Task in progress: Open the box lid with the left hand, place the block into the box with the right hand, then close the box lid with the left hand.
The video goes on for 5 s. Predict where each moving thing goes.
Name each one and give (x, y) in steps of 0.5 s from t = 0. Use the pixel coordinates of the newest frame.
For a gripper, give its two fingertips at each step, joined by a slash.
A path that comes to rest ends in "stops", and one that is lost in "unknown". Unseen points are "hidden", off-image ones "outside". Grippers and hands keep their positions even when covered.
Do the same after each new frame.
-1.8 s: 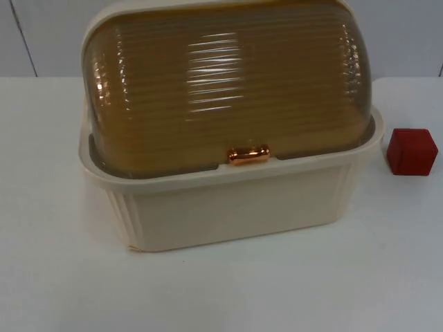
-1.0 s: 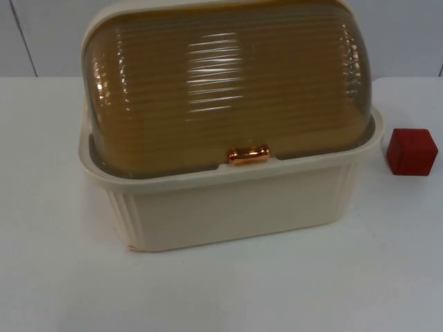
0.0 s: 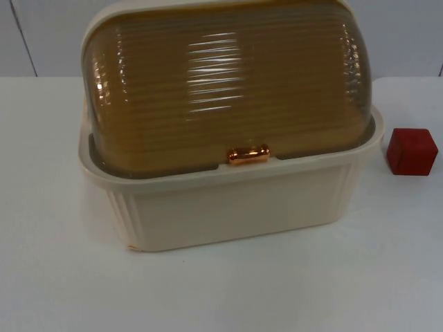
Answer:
robot's left gripper: outside outside outside outside/(205, 58) (248, 77)/(256, 176) (269, 145)/(269, 235) (257, 170)/(258, 185) (257, 172)/(257, 172) (248, 172)/(248, 172) (247, 190)/(247, 190) (251, 179)/(251, 179)

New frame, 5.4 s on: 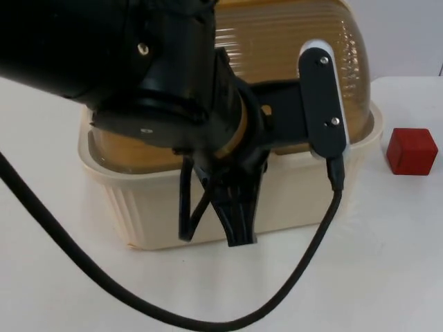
translucent amber box lid: (226, 85) (226, 83) (227, 81) (227, 72) (228, 67) (228, 84) (228, 84) (228, 83) (228, 82) (228, 78) (228, 71)
robot's left gripper: (247, 174)/(247, 174) (241, 167)/(241, 167) (218, 156)/(218, 156) (215, 146)/(215, 146) (217, 93)/(218, 93) (257, 123)/(257, 123) (265, 165)/(265, 165) (262, 167)/(262, 167) (258, 163)/(258, 163) (256, 163)/(256, 163) (246, 152)/(246, 153)

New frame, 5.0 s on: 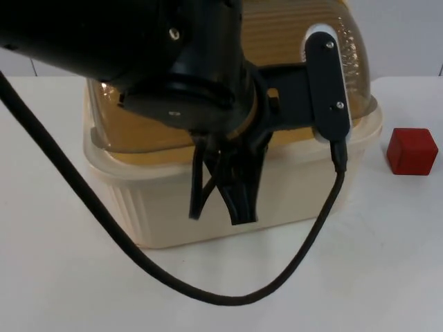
translucent amber box lid: (228, 71) (228, 56) (223, 33) (217, 31) (221, 35) stops
robot's left gripper: (246, 152)/(246, 153) (266, 125)/(266, 125) (247, 43)/(247, 43) outside outside outside outside outside outside outside outside

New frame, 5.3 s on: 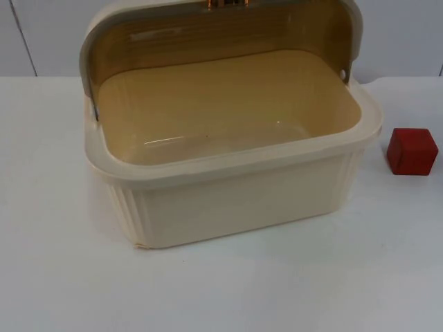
red block: (412, 151) (412, 151) (412, 151) (412, 151) (412, 152) (414, 146) (422, 123) hidden hidden hidden hidden
robot's right gripper: outside outside outside (401, 141)/outside (392, 143)/outside (406, 154)/(437, 162) (421, 103)/outside outside outside outside outside

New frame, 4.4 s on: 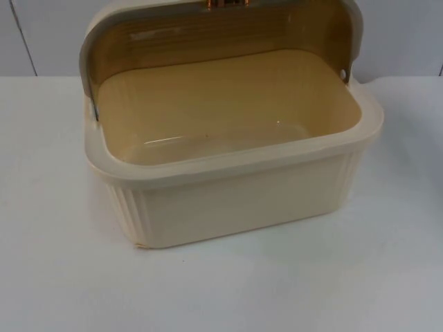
red block: hidden hidden hidden hidden hidden (273, 154) (259, 145) (243, 135) (233, 129) stops
robot's right gripper: outside outside outside (277, 13)/(314, 0) (269, 90)/(301, 79) (283, 96)/(315, 87) (268, 109)/(321, 89) (293, 2)/outside outside outside outside

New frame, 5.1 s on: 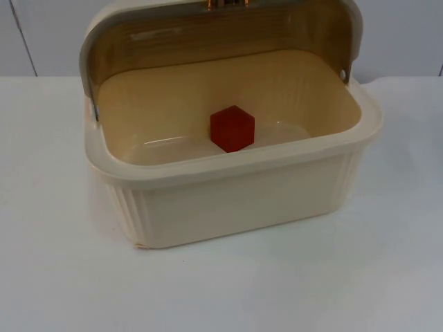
robot's left gripper: outside outside outside outside outside outside outside outside outside outside (254, 8)/(254, 8)

